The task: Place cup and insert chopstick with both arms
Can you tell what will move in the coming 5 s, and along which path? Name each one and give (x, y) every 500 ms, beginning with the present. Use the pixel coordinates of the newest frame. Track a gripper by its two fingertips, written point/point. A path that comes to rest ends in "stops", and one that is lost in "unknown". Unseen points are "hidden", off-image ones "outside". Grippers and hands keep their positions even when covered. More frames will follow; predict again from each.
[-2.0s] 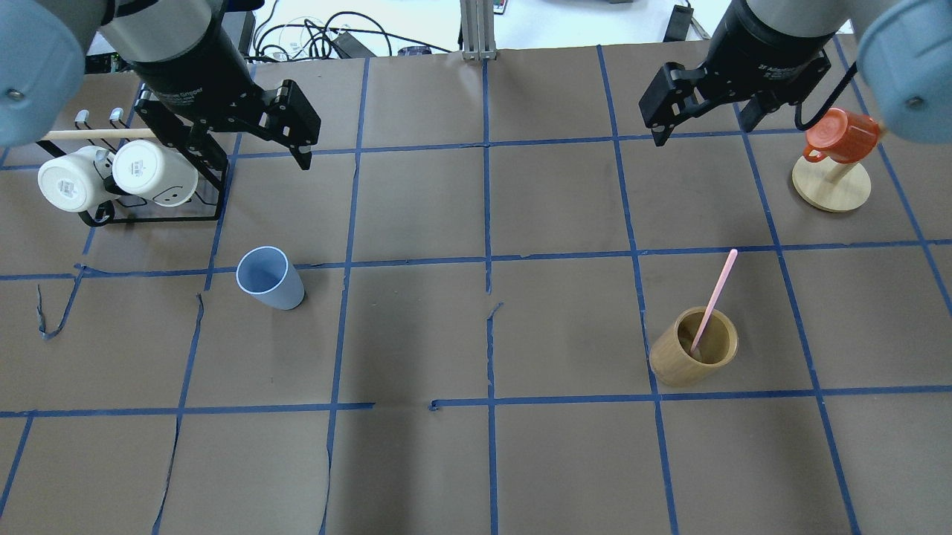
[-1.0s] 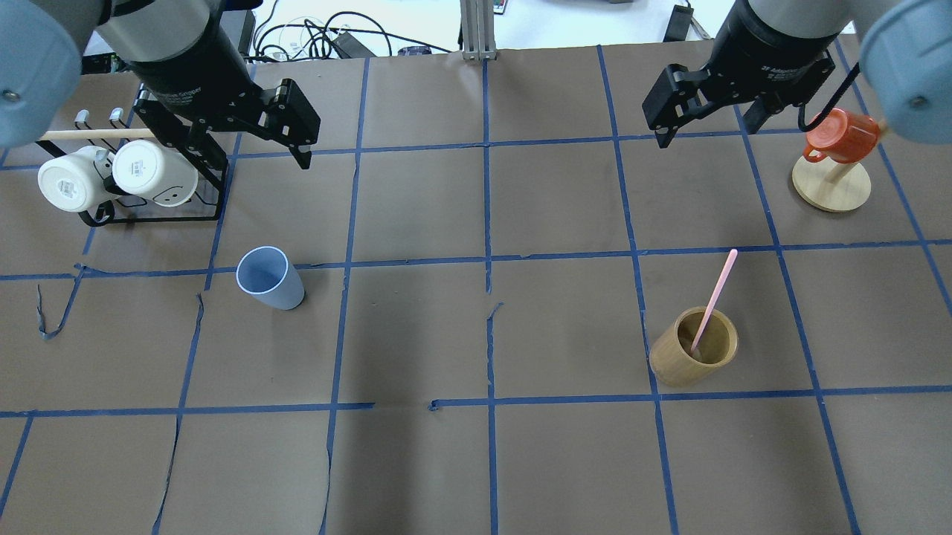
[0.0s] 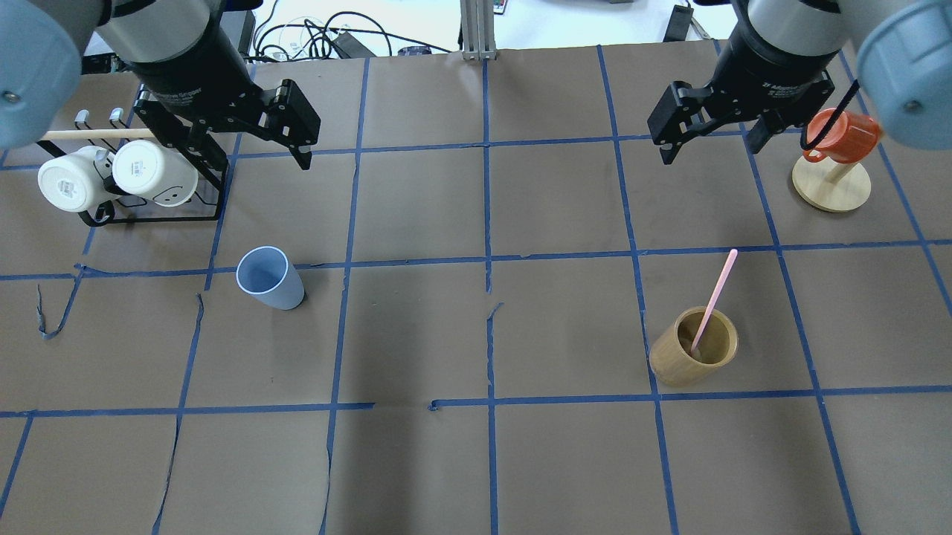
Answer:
light blue cup: (271, 278) (271, 278) (271, 278) (271, 278) (271, 278) (271, 278) (271, 278) (278, 277) (312, 270) (347, 264) (416, 278)
pink chopstick: (711, 306) (711, 306) (711, 306) (711, 306) (711, 306) (711, 306) (711, 306) (711, 306) (709, 305) (708, 304) (710, 280)
robot's left gripper: (225, 163)/(304, 161) (224, 163)/(303, 161) (225, 163)/(303, 161) (225, 164)/(304, 162) (232, 174)/(309, 171) (265, 225)/(331, 226) (260, 267)/(316, 274) (268, 275)/(311, 282) (289, 277)/(293, 278) (314, 252)/(317, 253) (432, 264)/(435, 263)
robot's right gripper: (663, 157)/(741, 148) (667, 155)/(745, 147) (669, 154)/(747, 146) (678, 161)/(754, 154) (714, 199)/(788, 202) (704, 233)/(774, 239) (694, 258)/(761, 265) (698, 265)/(748, 270) (708, 268)/(731, 270) (717, 261)/(723, 262) (718, 231)/(725, 232)

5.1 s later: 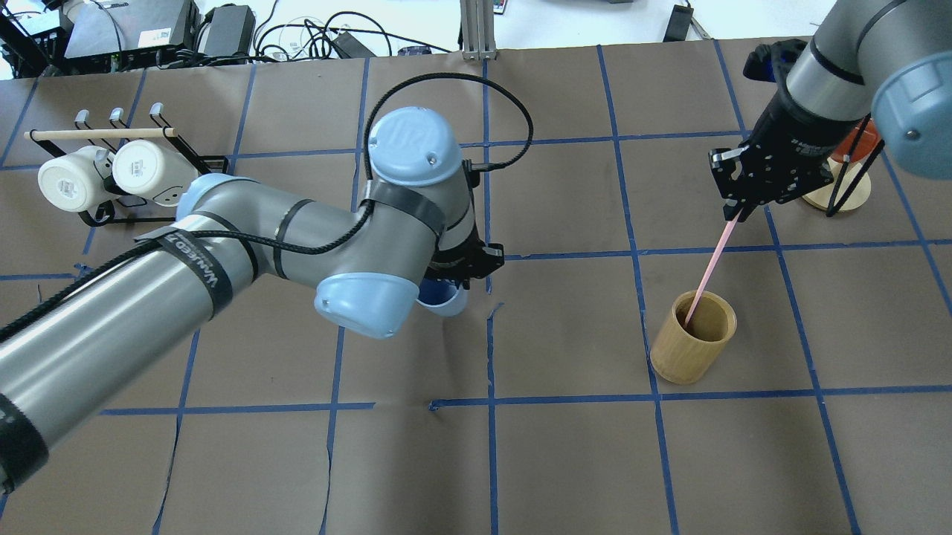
light blue cup: (440, 287) (485, 319) (494, 321) stops
pink chopstick: (711, 267) (730, 207) (713, 153) (668, 154) (620, 171) (558, 206) (508, 248) (493, 278) (486, 287) (489, 291) (491, 294)
robot's left gripper: (452, 274)/(455, 273) (500, 311)/(503, 311) (488, 300)/(515, 298) (396, 215)/(462, 210) (253, 168)/(331, 161) (210, 163)/(290, 158) (199, 159)/(279, 153) (193, 159)/(273, 152) stops
robot's right gripper: (722, 217)/(729, 218) (754, 147)/(762, 148) (750, 84)/(758, 85) (691, 90)/(699, 90) (633, 111)/(641, 111) (560, 158)/(567, 159) (509, 207)/(516, 207) (496, 241)/(503, 241) (489, 240)/(496, 241) (492, 246)/(498, 247) (493, 251)/(500, 252)

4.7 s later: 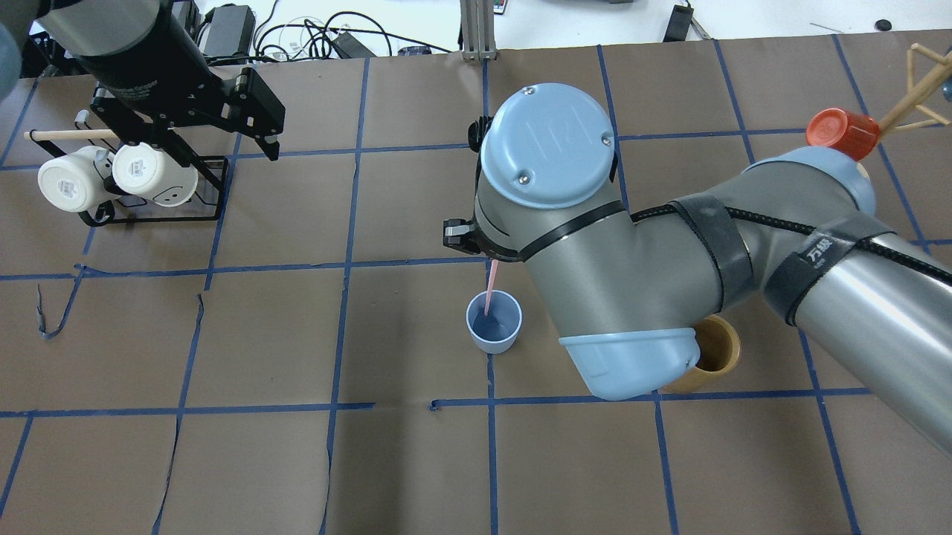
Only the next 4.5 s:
pink chopstick: (489, 293) (491, 294) (493, 295) (497, 295) (507, 292) (515, 290) stops
robot's right gripper: (492, 248)/(499, 248) (494, 253)/(500, 253) (495, 253)/(501, 253) (495, 251)/(503, 251) (486, 238)/(530, 241) (505, 202)/(564, 200) (584, 164)/(647, 157) (617, 158)/(686, 150) (663, 151)/(736, 144) (668, 148)/(749, 140)

